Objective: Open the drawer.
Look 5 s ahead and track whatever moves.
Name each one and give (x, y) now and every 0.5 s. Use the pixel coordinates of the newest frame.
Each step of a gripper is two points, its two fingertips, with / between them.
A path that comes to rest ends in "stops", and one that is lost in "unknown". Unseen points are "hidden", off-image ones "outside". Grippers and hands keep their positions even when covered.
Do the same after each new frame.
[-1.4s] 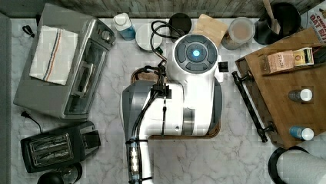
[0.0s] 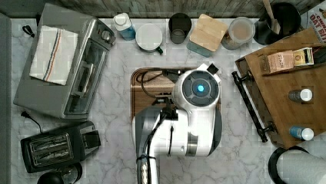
wooden drawer with black handle: (282, 91) (282, 91) (282, 91) (282, 91) (281, 92) (281, 92) (278, 93) (274, 95) (255, 104) (243, 110) (242, 111)
bag of potato chips: hidden hidden hidden hidden hidden hidden hidden (265, 83) (247, 92) (234, 98) (232, 99)
pale rectangular bar: hidden hidden hidden hidden hidden hidden hidden hidden (247, 130) (242, 133) (240, 134)
gripper: (195, 100)/(169, 100) (216, 99)/(193, 106) (250, 102)/(227, 108) (265, 101)/(241, 108) (260, 99)/(238, 107) (253, 104)/(232, 109) (248, 106)/(229, 114) (244, 107)/(224, 113) (220, 117)/(200, 121) (204, 123)/(184, 127) (203, 123)/(183, 126)

